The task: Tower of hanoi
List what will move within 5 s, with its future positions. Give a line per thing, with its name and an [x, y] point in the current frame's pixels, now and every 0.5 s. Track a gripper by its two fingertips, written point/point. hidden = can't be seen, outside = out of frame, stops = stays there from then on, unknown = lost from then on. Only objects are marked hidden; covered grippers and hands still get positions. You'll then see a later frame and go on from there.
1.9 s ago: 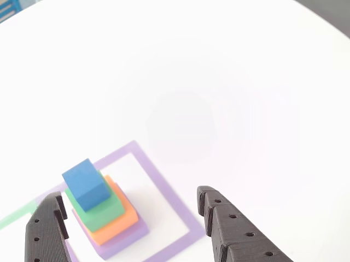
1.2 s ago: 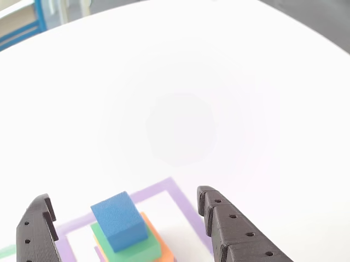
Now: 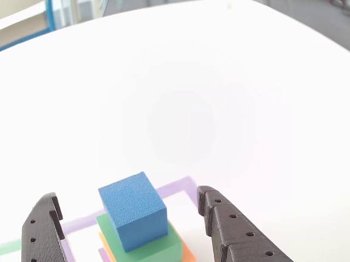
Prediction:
small blue cube: [134, 211] [148, 202] [160, 201] [170, 194] [170, 194] [171, 194] [171, 194] [171, 193] [171, 193] [169, 193] [166, 193]
green square block: [140, 240] [153, 232] [163, 231] [172, 228] [171, 221] [170, 214] [208, 167] [261, 144] [322, 147] hidden hidden
black two-finger gripper: [52, 194]/[201, 188] [64, 192]/[201, 188] [100, 189]/[202, 188] [137, 188]/[203, 188] [138, 188]/[203, 188] [138, 188]/[203, 188] [138, 188]/[203, 188] [138, 188]/[203, 188] [138, 188]/[203, 188] [136, 188]/[203, 188] [131, 188]/[202, 187]

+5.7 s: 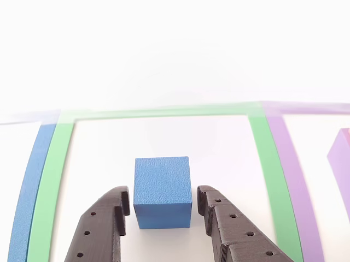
small blue cube: [162, 192] [129, 187] [96, 182] [73, 169] [66, 143] [23, 207] [3, 252] hidden hidden hidden hidden
green square block: hidden hidden hidden [200, 105] [151, 81] [118, 126] [115, 165] [116, 184] [124, 197] [139, 208] [150, 209]
black two-finger gripper: [125, 187]/[201, 187] [139, 188]/[201, 187] [154, 189]/[201, 188] [156, 189]/[201, 188] [137, 188]/[201, 188] [58, 194]/[201, 188] [40, 196]/[201, 188] [38, 196]/[201, 188] [38, 196]/[201, 188] [44, 195]/[201, 188] [72, 191]/[201, 188]

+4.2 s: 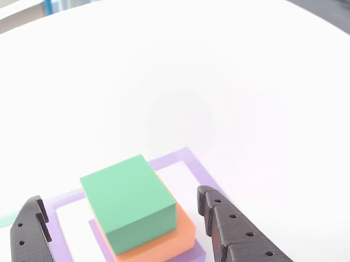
small blue cube: hidden hidden hidden hidden hidden hidden [199, 161] [252, 166] [302, 181] [334, 226] [348, 258]
green square block: [129, 204] [145, 210] [154, 208] [160, 199] stops
black two-finger gripper: [38, 196]/[201, 188] [48, 194]/[201, 188] [88, 189]/[201, 188] [116, 188]/[203, 188] stops

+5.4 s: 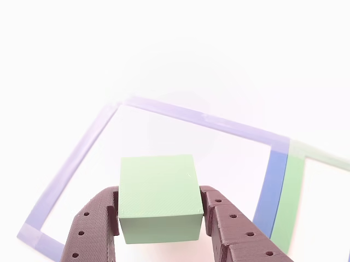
small blue cube: hidden hidden hidden hidden hidden [184, 123] [167, 148] [158, 192] [153, 200] [149, 208] [144, 216]
green square block: [160, 199] [160, 199] [159, 204] [129, 171] [98, 139] [67, 133] [35, 166] [1, 210] hidden hidden hidden
black two-finger gripper: [116, 188]/[203, 188] [116, 188]/[203, 188] [96, 189]/[201, 188] [123, 189]/[201, 188] [150, 190]/[201, 188] [141, 190]/[201, 188] [77, 191]/[201, 188] [60, 193]/[201, 188] [58, 193]/[201, 188] [56, 193]/[201, 188] [54, 193]/[201, 188]

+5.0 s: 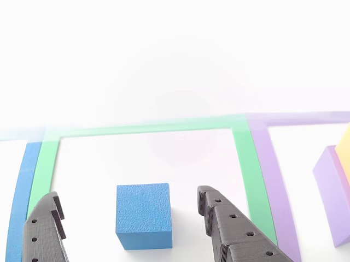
small blue cube: [144, 216] [139, 208] [150, 204] [166, 200] [168, 200] stops
green square block: hidden hidden hidden hidden hidden [96, 171] [170, 132] [167, 154] [155, 188] [161, 224] [166, 220]
black two-finger gripper: [54, 193]/[201, 188] [68, 191]/[201, 188] [102, 189]/[201, 188] [134, 188]/[202, 188] [136, 188]/[203, 188] stops

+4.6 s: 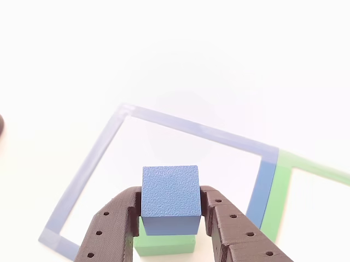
small blue cube: [171, 200] [171, 200] [171, 200] [171, 200] [144, 195] [99, 187] [54, 179] [23, 134] hidden hidden hidden
green square block: [164, 224] [167, 219] [166, 212] [174, 220] [152, 215] [111, 202] [69, 189] [37, 138] [0, 186] hidden hidden
black two-finger gripper: [138, 188]/[203, 188] [138, 188]/[203, 188] [138, 188]/[203, 188] [138, 188]/[203, 188] [144, 188]/[203, 188] [155, 189]/[202, 188] [165, 189]/[201, 188] [171, 191]/[201, 188] [149, 189]/[201, 188] [80, 196]/[201, 188] [10, 204]/[201, 188]

